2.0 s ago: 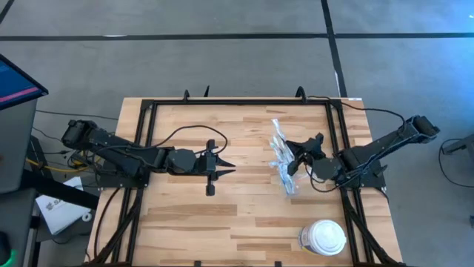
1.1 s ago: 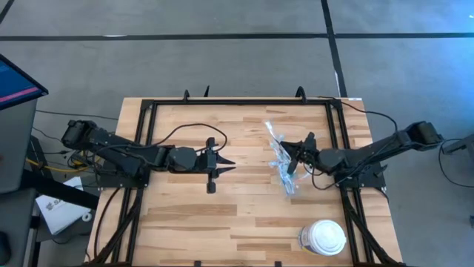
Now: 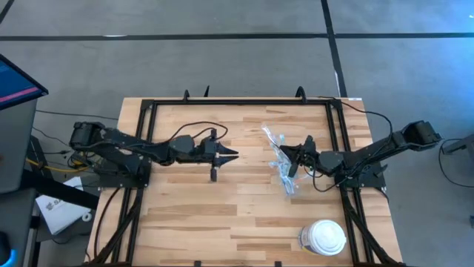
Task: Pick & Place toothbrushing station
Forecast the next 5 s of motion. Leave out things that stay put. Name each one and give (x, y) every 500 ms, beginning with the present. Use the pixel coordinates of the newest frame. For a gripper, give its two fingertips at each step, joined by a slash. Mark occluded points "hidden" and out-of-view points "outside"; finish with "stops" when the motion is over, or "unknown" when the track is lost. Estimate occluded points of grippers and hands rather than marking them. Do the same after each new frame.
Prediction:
plastic-wrapped white toothbrush: (276, 141) (275, 142) (275, 143) (275, 143) (275, 143) (275, 143) (276, 144) (279, 145) (280, 146) (277, 152) (277, 153)
robot's left gripper: (238, 154)/(238, 157) (252, 150)/(252, 153) (255, 136)/(256, 138) (262, 137)/(263, 142) (264, 129)/(265, 137) (265, 128)/(266, 133) (265, 131)/(266, 131) (267, 131)/(267, 131) (268, 138)/(268, 138) stops

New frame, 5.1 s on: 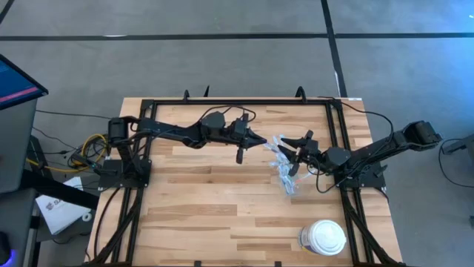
robot's left gripper: (266, 141)/(266, 141) (271, 148)/(271, 148) (272, 152)/(272, 152) (274, 151)/(274, 151) (275, 150)/(275, 150) (275, 146)/(275, 151) (274, 136)/(274, 146) (263, 139)/(263, 148) (235, 143)/(235, 153) (213, 147)/(213, 156) (204, 150)/(204, 159)
robot's right gripper: (278, 145)/(280, 139) (278, 145)/(280, 139) (278, 145)/(280, 139) (278, 145)/(280, 139) (278, 145)/(280, 139) (278, 145)/(280, 139) (278, 145)/(281, 139) (281, 142)/(284, 136) (288, 140)/(291, 134) (296, 143)/(298, 137) (301, 149)/(302, 143)

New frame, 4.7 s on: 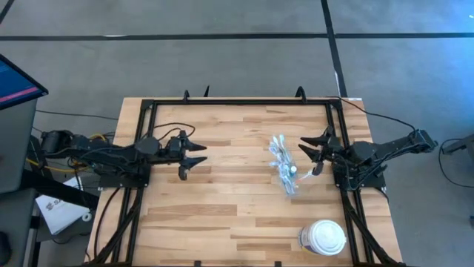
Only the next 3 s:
robot's left gripper: (208, 149)/(208, 158) (202, 150)/(202, 159) (202, 151)/(202, 160) (199, 151)/(199, 160) stops
robot's right gripper: (298, 144)/(300, 139) (303, 151)/(304, 146) (304, 157)/(304, 151) (305, 155)/(306, 149) (307, 153)/(307, 147) (305, 149)/(306, 143) (299, 150)/(300, 144)

